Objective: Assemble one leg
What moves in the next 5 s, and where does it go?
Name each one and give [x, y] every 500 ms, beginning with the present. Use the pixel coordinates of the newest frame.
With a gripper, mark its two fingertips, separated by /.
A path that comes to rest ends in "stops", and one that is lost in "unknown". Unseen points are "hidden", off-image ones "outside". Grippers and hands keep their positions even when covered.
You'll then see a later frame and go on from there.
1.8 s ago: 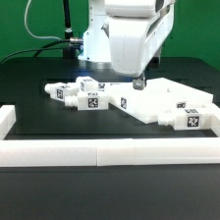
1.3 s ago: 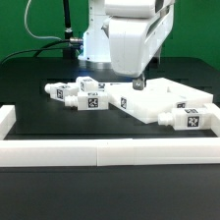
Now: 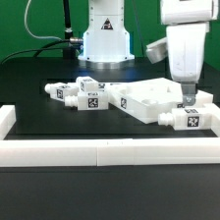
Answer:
white table leg with tags: [187, 119] [187, 119] [187, 119] [187, 119] [185, 118] [162, 107] [124, 98] [104, 97] [68, 116] [72, 118] [72, 118]
gripper: [191, 103]/[193, 94] [194, 103]/[196, 95] [191, 113]/[194, 103] [189, 122]/[192, 111] [189, 120]/[191, 113] [170, 110]/[169, 105] [126, 97]/[129, 93] [108, 95]/[112, 92] [67, 115]/[74, 110] [68, 117]/[80, 107] [105, 89]/[126, 80]

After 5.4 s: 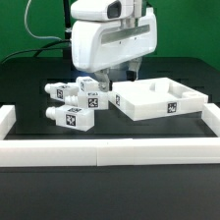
white square tabletop: [154, 98] [154, 98] [154, 98] [155, 97] [157, 93] [154, 86] [156, 92] [159, 105] [164, 115] [167, 119] [171, 122]
white table leg with tags: [88, 101] [88, 101] [88, 101] [83, 102] [63, 105] stops
gripper: [108, 90]/[130, 81] [112, 107]/[137, 98] [115, 106]/[135, 99] [123, 103]/[126, 102] [124, 99]/[127, 99] [111, 88]/[114, 88] [111, 96]/[114, 96] [111, 116]/[114, 115] [113, 122]/[116, 122] [116, 126]/[119, 126] [119, 129]/[122, 129]

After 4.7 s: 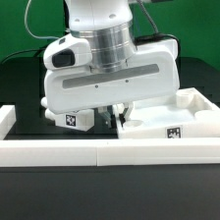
white square tabletop: [168, 119] [171, 123] [171, 126] stops
gripper: [116, 126]/[119, 126] [119, 131]/[123, 131] [111, 131]/[130, 129] [106, 84]/[146, 79] [110, 81]/[148, 76] [109, 77]/[143, 72] [79, 70]/[111, 66] [77, 72]/[108, 66] [62, 81]/[89, 72] [62, 89]/[89, 79] [56, 92]/[80, 81]

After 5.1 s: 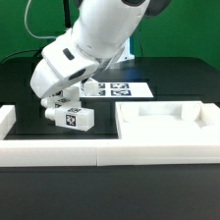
white table leg with tags: [63, 92] [63, 92] [63, 92] [63, 92] [63, 92] [63, 92] [63, 92] [71, 87] [94, 73] [122, 56] [150, 40]
gripper: [56, 93]/[80, 81] [59, 89]/[82, 80] [59, 90]/[82, 80] [60, 89]/[83, 82] [61, 90]/[84, 84] [58, 92]/[82, 86] [63, 92]/[78, 88] [68, 88]/[78, 85] [114, 60]/[125, 57] [115, 62]/[126, 60] [141, 28]/[158, 24]

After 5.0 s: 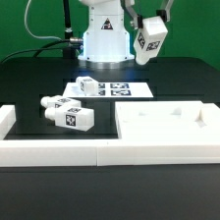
white table leg with tags: [150, 40] [147, 50] [156, 62] [184, 78] [211, 86] [216, 93] [217, 99] [216, 108] [217, 107] [214, 107] [211, 106]
gripper: [141, 28]/[158, 24] [139, 35]/[157, 33] [149, 36]/[169, 37] [169, 56]/[189, 56] [203, 66]/outside [200, 76]/[218, 74] [205, 77]/outside [205, 88]/outside [206, 87]/outside [203, 90]/outside [194, 91]/outside

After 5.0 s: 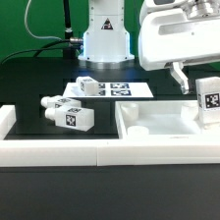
white table leg with tags: [211, 106] [212, 107] [212, 107] [212, 107] [212, 107] [212, 107] [216, 107] [216, 108] [216, 108] [217, 108] [214, 109]
gripper: [194, 91]/outside [197, 93]/outside [194, 94]/outside [188, 97]/outside [201, 95]/outside [204, 95]/outside [215, 94]/outside [200, 95]/outside [198, 96]/outside [209, 95]/outside [210, 96]/outside

